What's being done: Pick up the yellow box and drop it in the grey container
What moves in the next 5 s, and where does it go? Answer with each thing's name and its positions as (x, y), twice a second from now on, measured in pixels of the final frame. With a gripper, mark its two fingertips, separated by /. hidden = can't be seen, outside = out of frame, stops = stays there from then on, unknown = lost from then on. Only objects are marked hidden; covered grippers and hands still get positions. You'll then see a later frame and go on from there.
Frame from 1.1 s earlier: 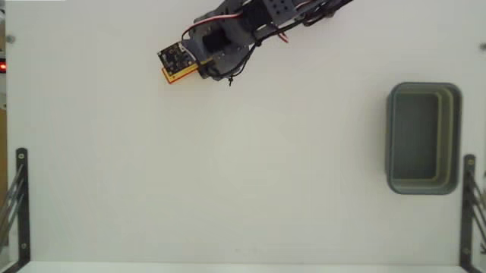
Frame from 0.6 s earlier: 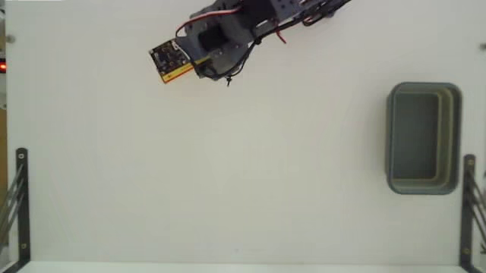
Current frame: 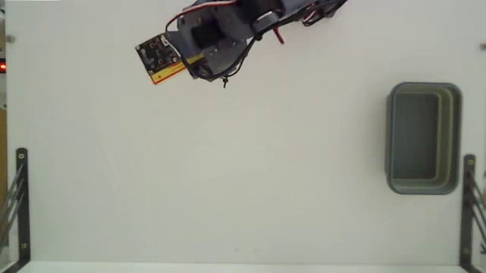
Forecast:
yellow box: (179, 64) (170, 71) (161, 77) (168, 100) (223, 146) (292, 190) (366, 193) (424, 172) (440, 165) (442, 164) (445, 161)
gripper: (190, 60)/(200, 56) (177, 62)/(188, 58) (166, 65)/(177, 61) (181, 89)/(191, 84) (227, 142)/(234, 134) (302, 181)/(304, 170) (380, 183)/(377, 172) (437, 163)/(430, 153) (455, 154)/(447, 144) (455, 153)/(448, 144) (456, 151)/(420, 108)

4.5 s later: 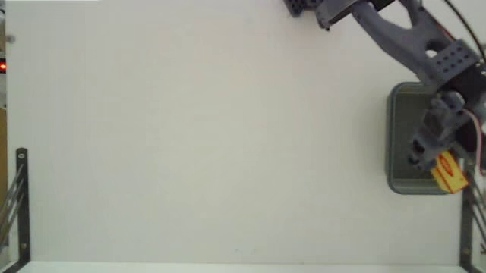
yellow box: (442, 164) (445, 161) (449, 159) (416, 152) stops
gripper: (455, 153)/(448, 144) (456, 151)/(420, 108) (458, 150)/(411, 93) (458, 150)/(411, 93) (458, 150)/(411, 93) (456, 149)/(409, 92) (435, 150)/(395, 89) (406, 149)/(375, 85) (373, 139)/(354, 74) (347, 126)/(339, 62) (332, 117)/(330, 55)

